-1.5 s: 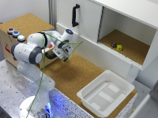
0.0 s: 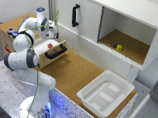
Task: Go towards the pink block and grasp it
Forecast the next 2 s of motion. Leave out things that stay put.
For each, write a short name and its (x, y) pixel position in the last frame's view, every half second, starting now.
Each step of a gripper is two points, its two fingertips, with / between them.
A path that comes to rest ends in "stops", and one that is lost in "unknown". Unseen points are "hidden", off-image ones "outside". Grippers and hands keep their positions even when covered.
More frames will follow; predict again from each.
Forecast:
gripper: (52, 36)/(43, 36) (49, 37)/(40, 39) (52, 39)/(44, 41) (56, 40)/(48, 43) (55, 42)/(48, 44)

